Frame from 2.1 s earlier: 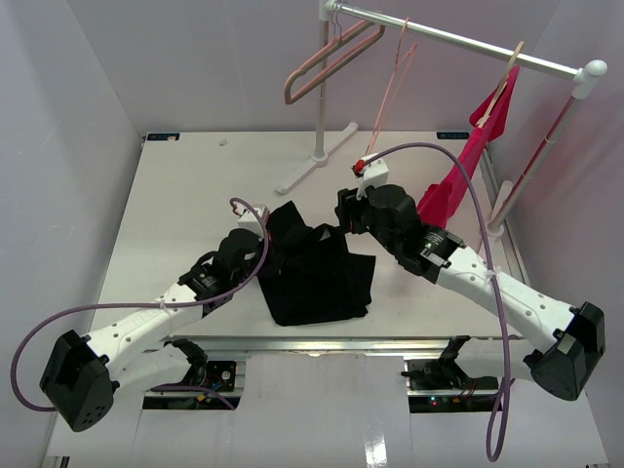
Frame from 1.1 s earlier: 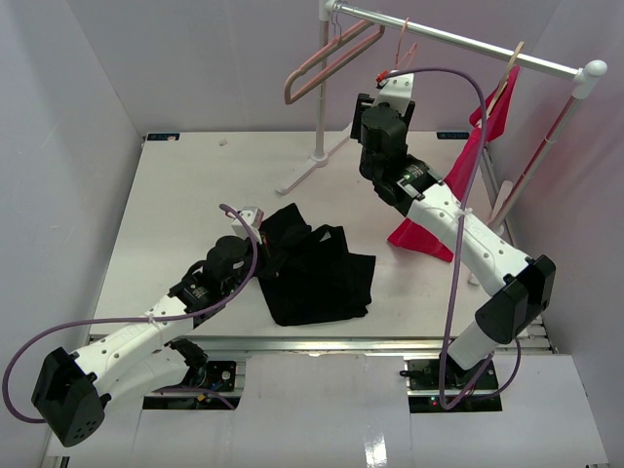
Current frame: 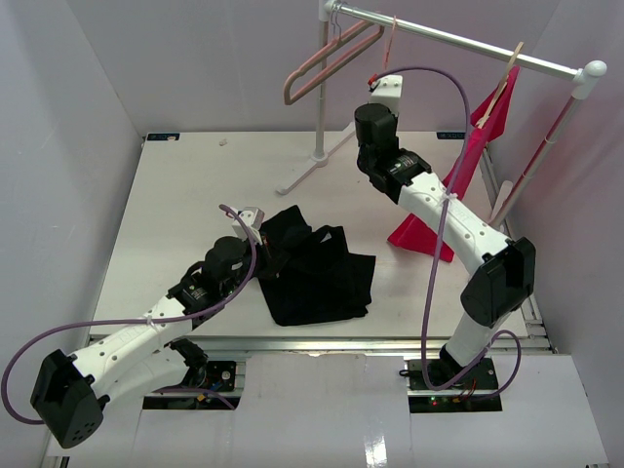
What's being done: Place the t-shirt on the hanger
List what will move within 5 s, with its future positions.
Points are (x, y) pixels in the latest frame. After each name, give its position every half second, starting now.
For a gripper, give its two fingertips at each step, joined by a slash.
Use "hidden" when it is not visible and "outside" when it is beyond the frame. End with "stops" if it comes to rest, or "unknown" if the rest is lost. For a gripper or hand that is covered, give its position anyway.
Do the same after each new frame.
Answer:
black t-shirt: (312, 271) (312, 271) (311, 270) (308, 267) (307, 266) (307, 266) (304, 265) (301, 261) (302, 263) (299, 258) (292, 249)
thin pink wire hanger: (381, 94) (401, 80) (392, 141) (365, 222) (374, 248) (373, 256) (350, 248) (338, 236) (341, 247) (325, 232) (323, 221)
robot's left gripper: (289, 253)/(289, 253) (289, 252)/(289, 252) (290, 243)/(290, 243) (291, 224)/(291, 224) (289, 220)/(289, 220) (288, 220)/(288, 220) (299, 215)/(299, 215) (285, 213)/(285, 213) (287, 219)/(287, 219) (302, 220)/(302, 220) (307, 223)/(307, 223)
robot's right gripper: (379, 124)/(379, 124) (399, 110)/(399, 110) (380, 186)/(380, 186) (393, 255)/(393, 255) (404, 283)/(404, 283) (406, 290)/(406, 290) (368, 275)/(368, 275) (368, 270)/(369, 270) (369, 282)/(369, 282) (348, 262)/(348, 262) (339, 248)/(339, 248)

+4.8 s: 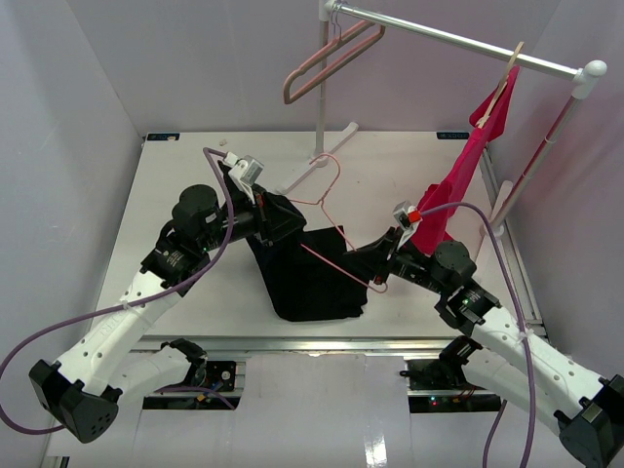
thin pink wire hanger: (318, 222) (328, 220) (334, 224) (338, 230) (315, 227) (309, 214) (330, 223) (341, 239) (334, 247) (331, 249) (328, 253)
robot's left gripper: (306, 220)/(306, 220) (296, 221)/(296, 221) (277, 201)/(277, 201) (274, 190)/(274, 190) (291, 195)/(291, 195) (306, 210)/(306, 210) (295, 206)/(315, 225) (274, 181)/(287, 197) (299, 201)/(306, 227) (297, 223)/(300, 252) (301, 223)/(303, 245)
robot's right gripper: (342, 255)/(342, 255) (349, 252)/(349, 252) (375, 252)/(375, 251) (361, 265)/(361, 265) (337, 260)/(337, 260) (330, 245)/(330, 244) (345, 252)/(345, 252) (358, 269)/(358, 269) (354, 277)/(354, 277) (352, 280)/(352, 280) (351, 282)/(351, 281)

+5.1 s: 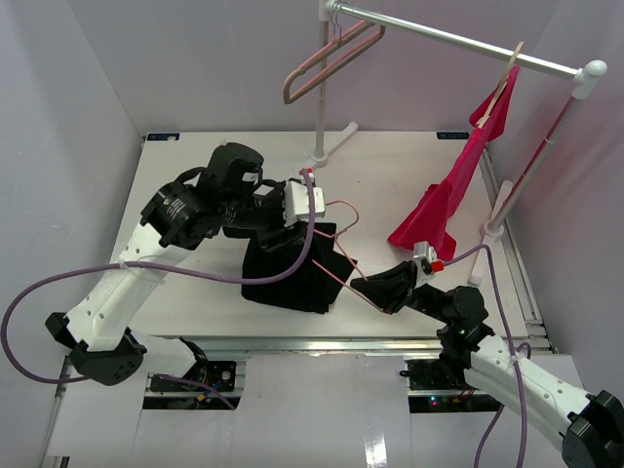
black t-shirt: (289, 255) (283, 255) (284, 257) (276, 262) (275, 261) (275, 262) (273, 264) (279, 270) stops
thin pink wire hanger: (328, 254) (324, 255) (326, 257) (316, 262) (308, 256) (306, 256) (293, 231) (291, 234) stops
robot's left gripper: (303, 218)/(306, 241) (294, 206)/(298, 231) (296, 221)/(298, 239) (295, 245)/(295, 246) (320, 245)/(320, 248) (318, 244)/(319, 247) (299, 215)/(300, 217) (293, 218)/(295, 220) (293, 217)/(294, 218) stops
robot's right gripper: (350, 281)/(350, 281) (350, 284)/(350, 283) (352, 285)/(352, 285) (350, 282)/(350, 282) (340, 278)/(340, 278) (344, 260)/(348, 252) (352, 241)/(361, 234) (327, 250)/(339, 244) (314, 250)/(328, 244) (312, 245)/(324, 242) (324, 235)/(338, 232)

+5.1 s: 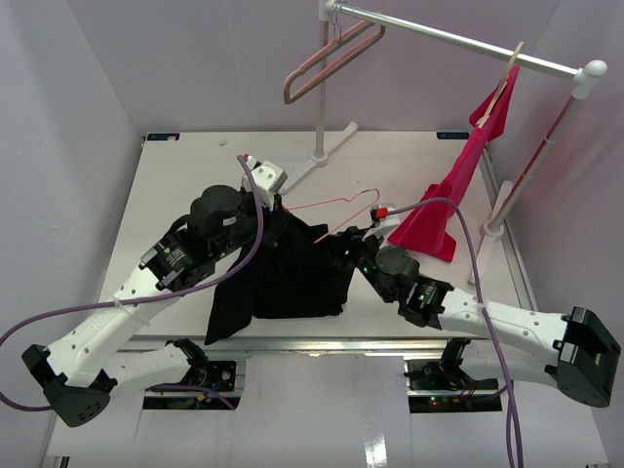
black t-shirt: (280, 269) (279, 270) (279, 270) (278, 271) (281, 275) (300, 273) (314, 264) (315, 259) (314, 257) (320, 255) (320, 265)
thin pink wire hanger: (288, 230) (287, 230) (286, 230) (284, 231) (284, 245) (289, 252) (295, 244) (298, 230) (300, 227) (306, 228) (307, 242)
robot's left gripper: (291, 213)/(293, 214) (289, 211)/(291, 212) (288, 212)/(290, 213) (286, 211)/(288, 212) (279, 231)/(281, 233) (273, 243)/(275, 245) (275, 232)/(277, 234) (271, 218)/(273, 219) (267, 218)/(269, 219) (279, 217)/(281, 219) (293, 241)/(293, 242)
robot's right gripper: (322, 236)/(336, 233) (317, 249)/(329, 246) (308, 253)/(319, 250) (326, 259)/(335, 258) (356, 231)/(356, 231) (376, 215)/(376, 215) (386, 203)/(386, 203) (383, 192)/(383, 192) (377, 190)/(377, 190) (375, 186)/(375, 186) (337, 236)/(343, 225)

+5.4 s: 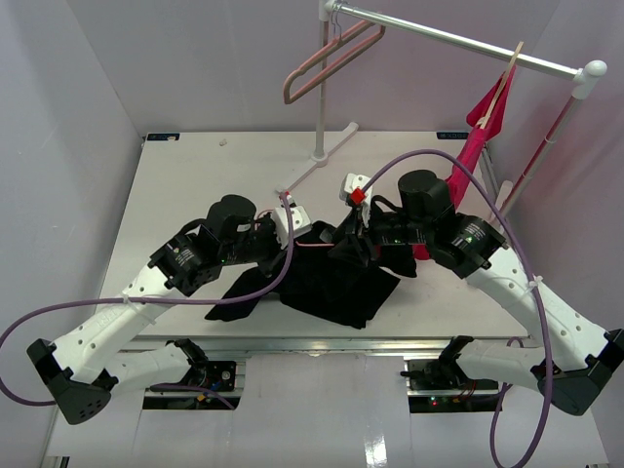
black t-shirt: (321, 273) (323, 275) (326, 278) (325, 274) (334, 267) (347, 256) (352, 266) (356, 274) (361, 277) (351, 273) (351, 266)
thin pink wire hanger: (308, 254) (310, 253) (312, 252) (312, 242) (321, 226) (340, 210) (351, 221) (362, 232) (363, 234) (350, 223) (348, 209)
robot's left gripper: (298, 252)/(299, 253) (302, 258)/(302, 259) (301, 260)/(301, 261) (277, 233)/(285, 243) (245, 226)/(258, 235) (225, 218)/(244, 228) (195, 216)/(222, 237) (229, 236)/(250, 261) (230, 231)/(230, 231) (201, 216)/(235, 233) (225, 211)/(257, 232)
robot's right gripper: (327, 253)/(331, 235) (307, 260)/(307, 247) (297, 257)/(298, 254) (296, 242)/(296, 242) (305, 227)/(305, 227) (339, 197)/(339, 197) (352, 211)/(352, 211) (364, 222)/(364, 222) (369, 222)/(369, 222) (353, 205)/(354, 205) (350, 193)/(350, 193)

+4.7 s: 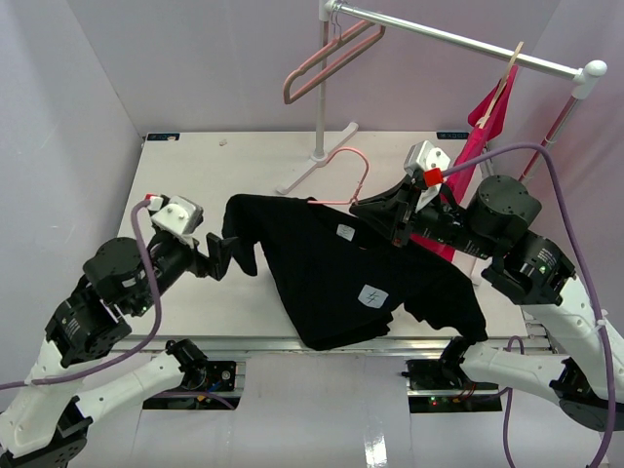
black t-shirt: (348, 272) (354, 254) (363, 234) (365, 242) (357, 225) (363, 200) (373, 198) (382, 192) (391, 190) (396, 191) (403, 189)
thin pink wire hanger: (345, 219) (350, 193) (357, 162) (364, 166) (378, 136) (408, 105) (419, 107) (432, 104) (445, 105) (448, 108) (451, 109)
robot's left gripper: (204, 216)/(238, 236) (244, 220)/(275, 235) (253, 227)/(282, 234) (268, 238)/(297, 245) (273, 258)/(301, 266) (280, 259)/(306, 269) stops
robot's right gripper: (350, 206)/(350, 206) (344, 164)/(344, 164) (362, 165)/(362, 165) (363, 162)/(364, 162) (377, 112)/(377, 112) (406, 90)/(406, 90) (416, 88)/(416, 88) (436, 87)/(436, 87) (455, 85)/(455, 85) (440, 88)/(456, 93) (425, 75)/(468, 84)

